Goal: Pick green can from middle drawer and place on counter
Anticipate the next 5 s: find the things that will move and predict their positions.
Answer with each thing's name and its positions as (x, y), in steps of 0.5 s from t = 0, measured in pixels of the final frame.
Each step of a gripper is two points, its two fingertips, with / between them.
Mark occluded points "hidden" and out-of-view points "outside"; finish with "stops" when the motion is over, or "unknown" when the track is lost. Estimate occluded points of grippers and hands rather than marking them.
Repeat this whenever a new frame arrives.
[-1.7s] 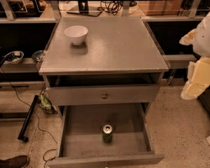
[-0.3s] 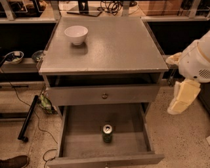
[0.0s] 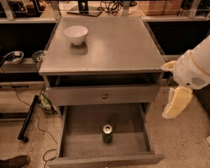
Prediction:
robot gripper: (162, 68)/(164, 116) (158, 73)/(161, 120) (156, 78)/(158, 122) (153, 82)/(156, 125) (151, 87)/(153, 128) (151, 91)/(152, 131) (149, 97)/(150, 134) (147, 100)/(146, 136) (144, 103)/(141, 136) (143, 104)/(141, 137) (141, 107)/(139, 137)

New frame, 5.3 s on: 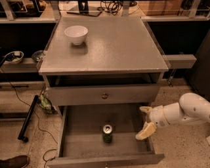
robot gripper: (140, 108)/(137, 137) (133, 110)/(130, 138) (129, 113)/(126, 139) (127, 116)/(124, 141) (125, 119)/(121, 143) (122, 120)/(118, 144) (117, 120)/(115, 144) (112, 120)/(109, 145) (109, 121)/(107, 145) (106, 124)/(105, 142) (105, 127)/(104, 138)

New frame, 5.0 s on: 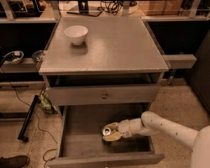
green soda can: (107, 136) (107, 137) (106, 137) (106, 134) (107, 129) (109, 123) (109, 122) (111, 117) (113, 109) (115, 101) (118, 95)
robot gripper: (105, 127)/(104, 138) (105, 128)/(104, 139) (104, 127)/(103, 139) (104, 124)/(103, 136) (105, 118)/(104, 130) (106, 112)/(105, 124) (106, 111)/(105, 122) (108, 106)/(107, 118) (110, 97)/(109, 110) (112, 89)/(111, 101) (115, 83)/(114, 95)

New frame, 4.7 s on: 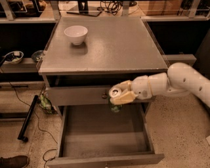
green soda can: (115, 100) (120, 92) (124, 80) (125, 76) (127, 68) (128, 57) (130, 46) (127, 38) (124, 37) (122, 40) (118, 46)
robot gripper: (112, 88)/(111, 100) (116, 80)/(115, 92) (119, 69)/(119, 80) (121, 64)/(120, 76) (122, 55)/(121, 67) (124, 44)/(123, 55) (125, 32)/(125, 43) (122, 25)/(122, 34) (119, 24)/(119, 33) (117, 27)/(117, 36) (114, 33)/(115, 41)

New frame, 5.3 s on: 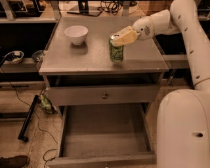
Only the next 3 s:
green soda can: (116, 48) (115, 50) (113, 52) (113, 52) (113, 53) (112, 52) (112, 51)
robot gripper: (112, 35)/(113, 43) (111, 37)/(111, 44) (110, 39)/(111, 46) (110, 40)/(110, 46) stops

